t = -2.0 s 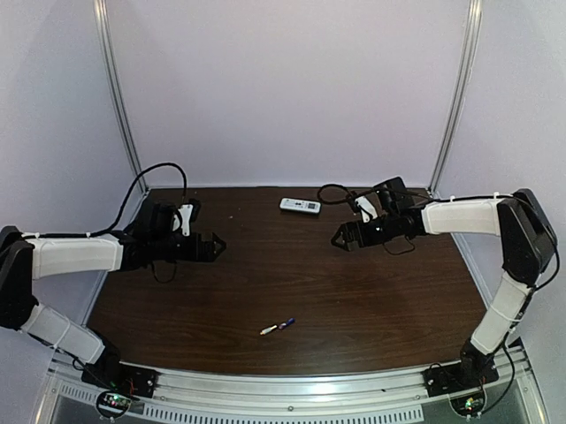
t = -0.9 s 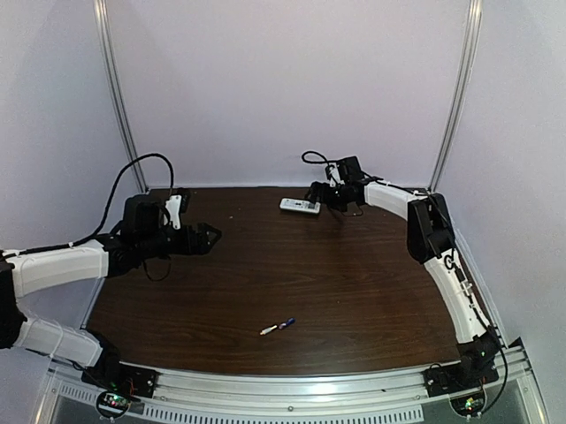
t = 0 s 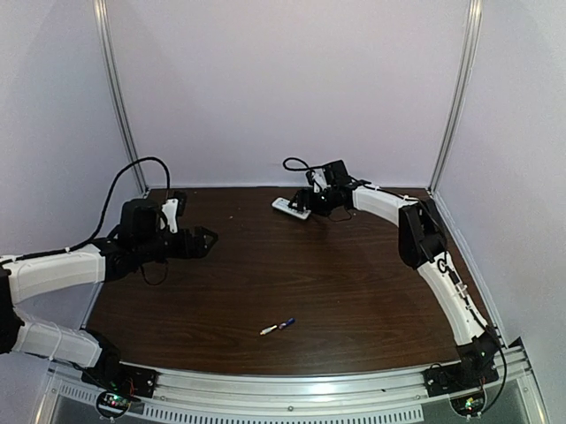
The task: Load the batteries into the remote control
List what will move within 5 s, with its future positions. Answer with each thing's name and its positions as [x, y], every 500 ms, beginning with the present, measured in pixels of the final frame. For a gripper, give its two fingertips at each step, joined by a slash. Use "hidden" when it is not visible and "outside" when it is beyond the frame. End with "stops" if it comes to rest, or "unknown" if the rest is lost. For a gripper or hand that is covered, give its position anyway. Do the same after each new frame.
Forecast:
white remote control: [291, 208] [289, 210] [291, 209] [300, 223] [305, 226] [307, 244] [299, 263] [297, 265] [297, 261] [298, 249] [288, 233]
robot's left gripper: [192, 237]/[218, 237] [190, 237]/[216, 237] [190, 236]/[216, 237] [189, 236]/[215, 238] [190, 233]/[216, 259] [256, 235]/[269, 275] [282, 241]/[285, 279] [293, 255]/[291, 274] [292, 255]/[292, 264] [291, 249]/[293, 259] [284, 235]/[286, 245]
robot's right gripper: [291, 207]/[309, 210] [292, 219]/[312, 213] [299, 222]/[311, 216] [307, 235]/[320, 230] [317, 239]/[328, 235] [320, 258]/[331, 255] [314, 279]/[324, 273] [312, 278]/[322, 272] [314, 267]/[323, 260] [343, 178]/[366, 165] [334, 203]/[344, 180]

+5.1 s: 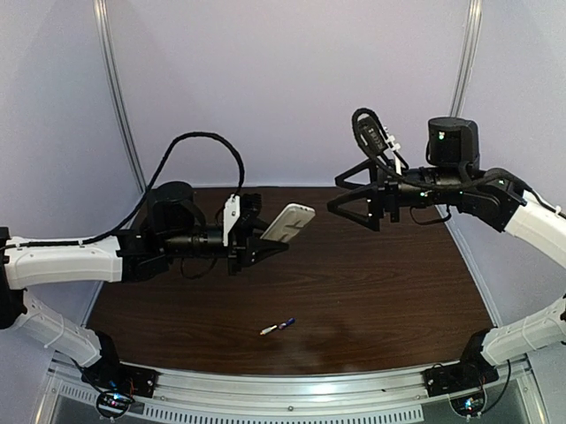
white remote control: [286, 229] [297, 219] [299, 221] [300, 229] [303, 252] [305, 274] [306, 275] [306, 276] [304, 276] [302, 275] [299, 256]
grey battery cover: [280, 236] [291, 228] [293, 231] [295, 238] [299, 262] [303, 283] [303, 283] [303, 284] [302, 284] [300, 282] [293, 263]
robot's left gripper: [286, 236]/[287, 245] [300, 231]/[301, 240] [299, 227]/[300, 247] [239, 195]/[259, 233] [253, 232]/[272, 277] [279, 265]/[282, 294] [292, 275]/[291, 299] [297, 277]/[295, 301] [297, 279]/[295, 300] [291, 274]/[290, 295] [281, 249]/[284, 271]
robot's right gripper: [328, 206]/[336, 182] [302, 225]/[307, 205] [296, 219]/[297, 214] [302, 211]/[305, 209] [303, 244]/[306, 243] [302, 259]/[306, 260] [302, 262]/[305, 263] [302, 262]/[305, 263] [300, 264]/[304, 266] [299, 261]/[303, 263] [292, 235]/[295, 238]

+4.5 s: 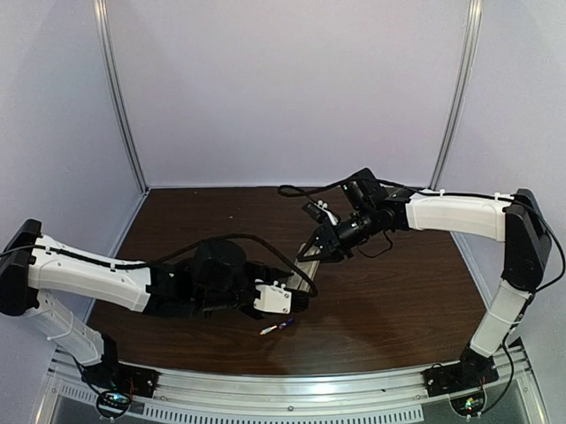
white remote control: [302, 274] [299, 255] [295, 236] [315, 232] [330, 237] [336, 244] [337, 247] [337, 253] [336, 261] [325, 274] [311, 283]
grey battery cover: [300, 282] [292, 262] [285, 241] [280, 241] [279, 240] [279, 240] [279, 240] [279, 240] [279, 240] [279, 240] hidden
white and gold battery: [268, 330] [268, 330] [268, 330] [268, 330] [268, 330] [268, 330] [268, 330] [268, 330] [271, 325] [287, 298] [295, 291]
robot's left gripper: [291, 273]/[289, 294] [281, 249]/[283, 270] [272, 241]/[276, 262] [260, 239]/[271, 262] [256, 279]/[264, 294] [260, 320]/[266, 331] [258, 328]/[263, 338] [263, 329]/[266, 337] [261, 328]/[263, 331] [285, 294]/[287, 297] [289, 293]/[291, 295]
robot's right gripper: [299, 260]/[303, 262] [292, 233]/[295, 237] [297, 223]/[299, 227] [319, 218]/[322, 222] [336, 224]/[339, 227] [340, 230]/[343, 232] [341, 233]/[344, 235] [341, 236]/[344, 238] [342, 247]/[344, 249] [329, 258]/[331, 261] [314, 267]/[316, 270]

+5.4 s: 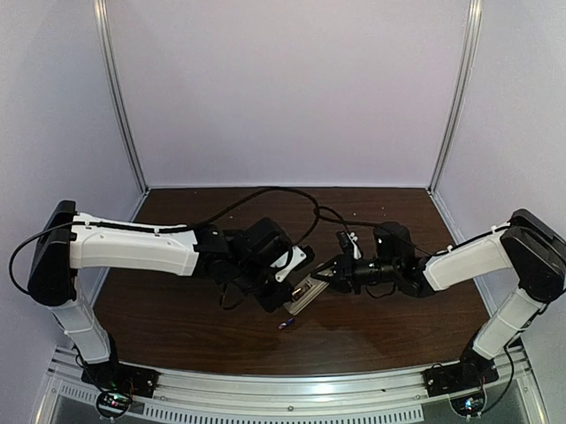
white remote control: [308, 290] [307, 291] [305, 292] [303, 292] [300, 298] [299, 308] [299, 319] [297, 323] [296, 325] [294, 325] [291, 324]
white and gold battery: [294, 293] [296, 293] [297, 295] [295, 296] [293, 301] [292, 312] [292, 325] [292, 329] hidden hidden hidden
robot's left gripper: [287, 295]/[289, 297] [288, 297]/[290, 299] [287, 292]/[294, 299] [280, 278]/[295, 294] [261, 276]/[265, 300] [277, 307]/[274, 327] [284, 322]/[279, 339] [290, 333]/[284, 347] [290, 334]/[286, 343] stops
robot's right gripper: [312, 275]/[314, 278] [310, 278]/[312, 282] [309, 278]/[311, 282] [308, 277]/[310, 282] [304, 284]/[306, 289] [298, 292]/[300, 295] [296, 304]/[299, 307] [294, 306]/[296, 309] [292, 308]/[295, 311] stops

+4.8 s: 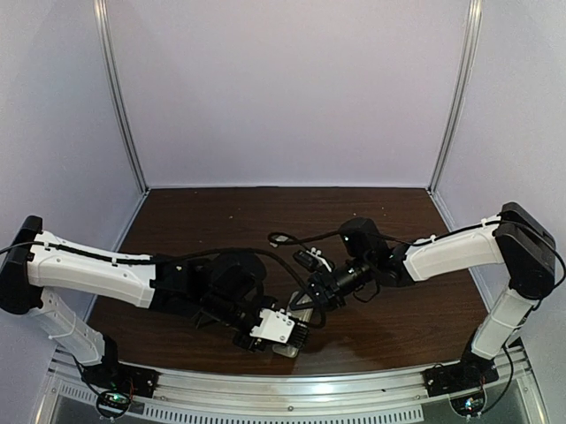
white remote control: [293, 324] [287, 324] [285, 323] [283, 330] [287, 306] [293, 280] [294, 276] [296, 274] [310, 268] [327, 264] [342, 265]
white and gold battery: hidden hidden hidden [277, 336] [282, 312] [286, 287] [287, 282] [289, 280] [303, 272] [320, 269] [335, 270]
robot's left gripper: [292, 338]/[291, 342] [287, 338]/[286, 341] [284, 335]/[283, 338] [287, 326]/[285, 331] [273, 283]/[270, 317] [260, 252]/[281, 281] [272, 260]/[287, 277] [278, 264]/[289, 276] [269, 256]/[290, 279] [266, 290]/[278, 306] [267, 311]/[276, 324]
robot's right gripper: [290, 308]/[293, 311] [286, 308]/[288, 310] [282, 305]/[284, 308] [280, 313]/[282, 316] [287, 290]/[289, 292] [295, 262]/[297, 264] [295, 259]/[298, 261] [295, 258]/[298, 260] [310, 253]/[313, 255] [339, 251]/[341, 253] [347, 252]/[349, 252]

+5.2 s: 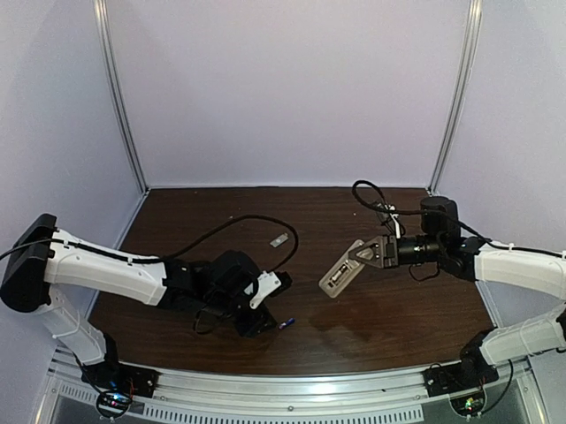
white remote control: [345, 269] [359, 262] [361, 263] [363, 263] [363, 263] [363, 264] [363, 265] [360, 261] [330, 272] [319, 274] [312, 273]
white and gold battery: [338, 274] [352, 267] [354, 267] [356, 268] [356, 269] [357, 269] [357, 269] [353, 266] [323, 278] hidden hidden
blue battery: [287, 323] [287, 323] hidden hidden hidden hidden hidden [273, 299] [277, 274] hidden hidden
robot's left gripper: [267, 313]/[276, 326] [277, 317]/[286, 331] [288, 316]/[293, 324] [286, 323]/[287, 326] [258, 336]/[261, 342] [255, 333]/[260, 343] [260, 334]/[261, 336] [270, 304]/[272, 306] [279, 271]/[280, 274] [296, 272]/[298, 275] [304, 273]/[306, 276]
robot's right gripper: [350, 255]/[352, 255] [365, 246]/[367, 248] [367, 250]/[369, 251] [368, 250]/[370, 251] [368, 250]/[370, 252] [368, 251]/[370, 252] [368, 251]/[370, 253] [365, 248]/[367, 249] [334, 258]/[336, 259] [319, 261]/[321, 263] [314, 259]/[316, 261]

